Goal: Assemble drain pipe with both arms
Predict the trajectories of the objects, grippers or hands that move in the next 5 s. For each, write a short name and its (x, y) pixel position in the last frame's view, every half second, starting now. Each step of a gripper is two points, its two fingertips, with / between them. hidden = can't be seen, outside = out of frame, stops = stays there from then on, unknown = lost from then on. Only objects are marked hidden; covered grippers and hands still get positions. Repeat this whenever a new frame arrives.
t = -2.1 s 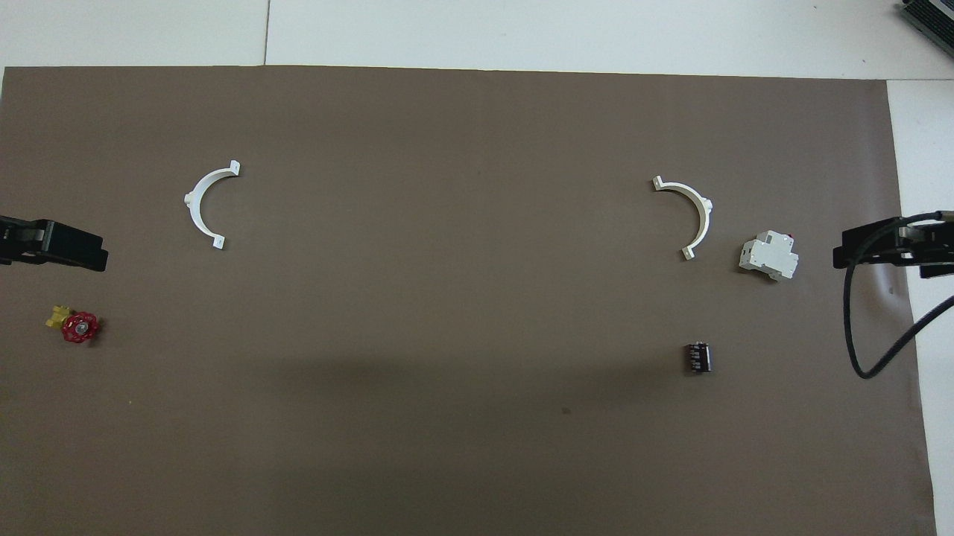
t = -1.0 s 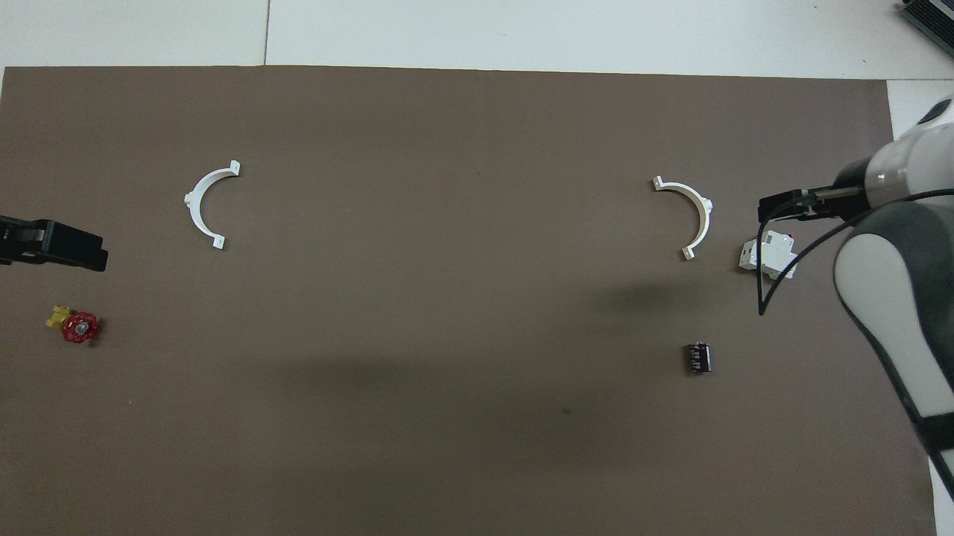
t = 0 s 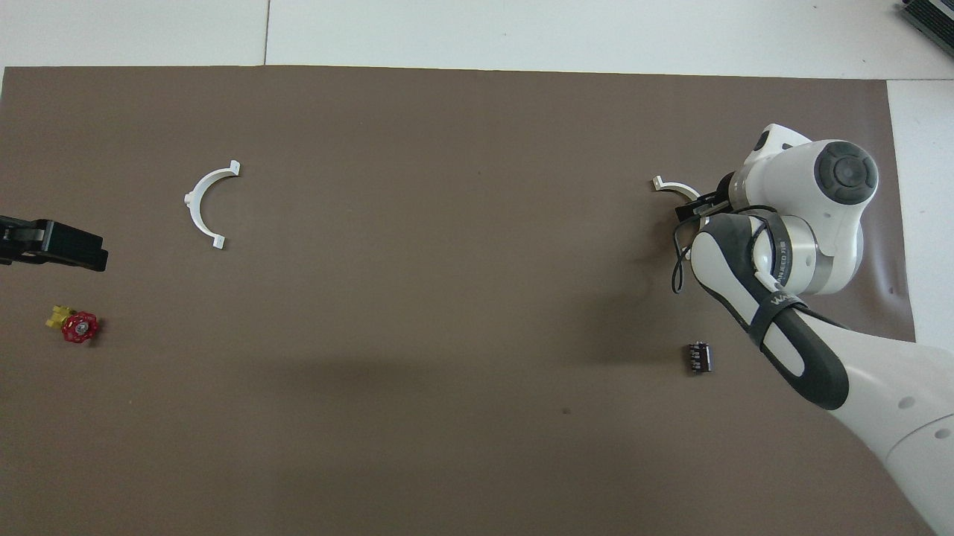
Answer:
white half-ring pipe clamp: (687, 217) (687, 216) (676, 210) (614, 208) (514, 235) (493, 256) (492, 266) stops
robot's right gripper: (726, 195)/(684, 211) (719, 198)/(687, 210) (703, 200)/(693, 204) (635, 195)/(623, 197) (530, 231)/(518, 233) (517, 252)/(505, 252) (511, 261)/(500, 263) (513, 263)/(501, 265) (514, 265)/(503, 267) (518, 264)/(500, 267) (535, 257)/(484, 264)

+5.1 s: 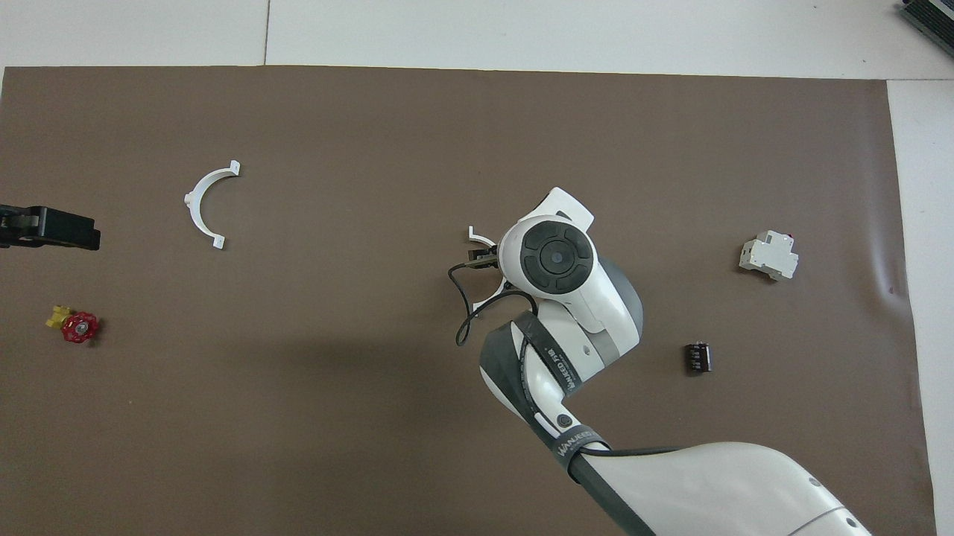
white half-ring pipe clamp: (210, 204) (210, 204) (210, 204) (210, 204) (210, 204) (210, 204) (210, 203) (215, 191) (251, 187) (308, 188) (386, 229)
robot's left gripper: (88, 237)/(2, 236) (135, 207)/(63, 207) (173, 189)/(110, 190) (192, 184)/(136, 186) (202, 173)/(154, 176) (209, 184)/(163, 186) (214, 188)/(166, 191) (198, 188)/(187, 189) (234, 175)/(223, 174) (300, 174)/(290, 170) (385, 213)/(376, 207)
robot's right gripper: (543, 250)/(490, 256) (648, 211)/(588, 204) (791, 212)/(718, 204) (936, 241)/(850, 230) (918, 247)/(834, 238) stops

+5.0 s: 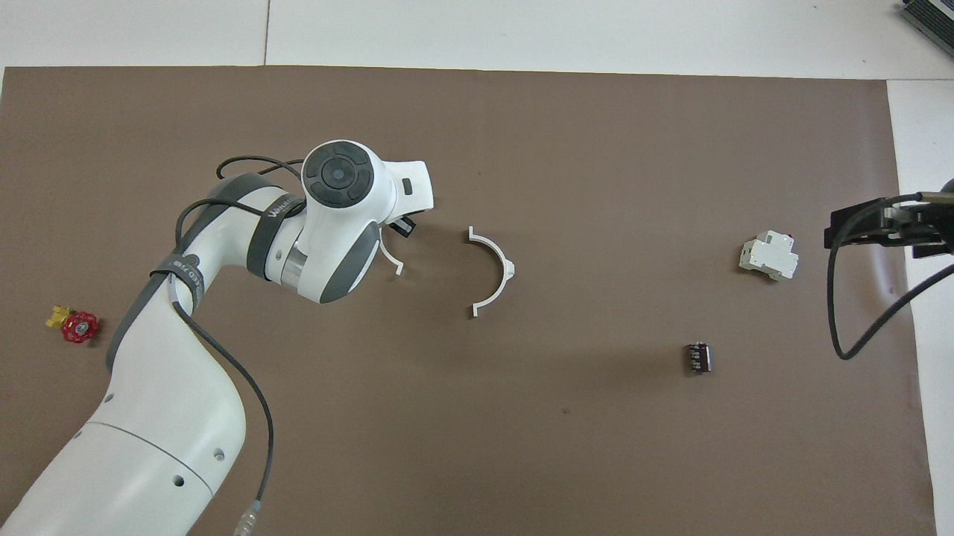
white half-ring pipe clamp: (386, 229) (413, 261) (429, 271) (434, 271) (437, 270) (437, 270) (437, 270) (442, 270) (446, 270) stops
robot's left gripper: (385, 213)/(376, 207) (413, 246)/(403, 241) (428, 259)/(419, 254) (429, 258)/(419, 254) (431, 255)/(421, 251) (430, 257)/(420, 253) (430, 257)/(420, 253) (434, 256)/(424, 253) (439, 260)/(428, 256) stops

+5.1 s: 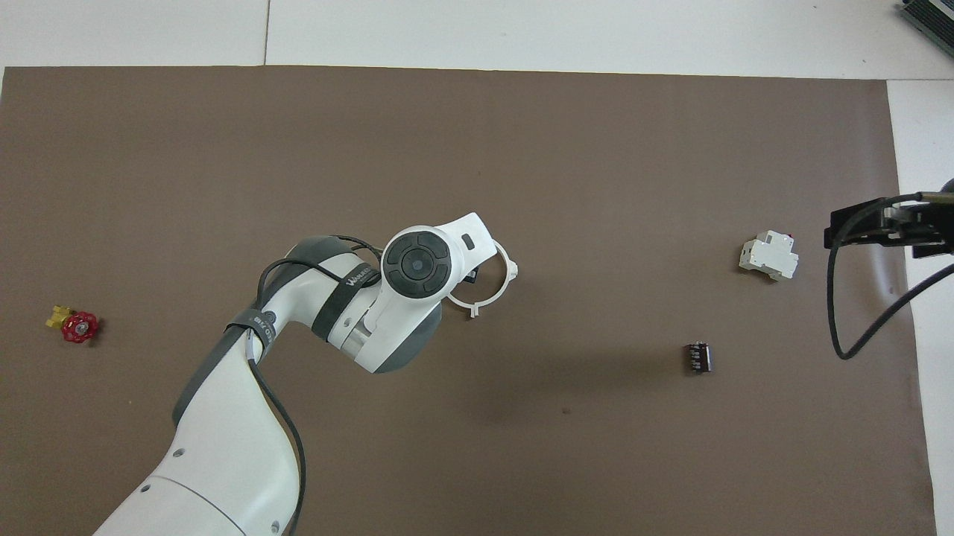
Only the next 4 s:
robot's left gripper: (443, 262)/(433, 259) (443, 262)/(433, 259) (445, 260)/(435, 257) (446, 259)/(435, 256) (465, 262)/(418, 249) (449, 258)/(397, 246) (351, 262)/(291, 259) (236, 248)/(170, 249) (118, 238)/(41, 238)

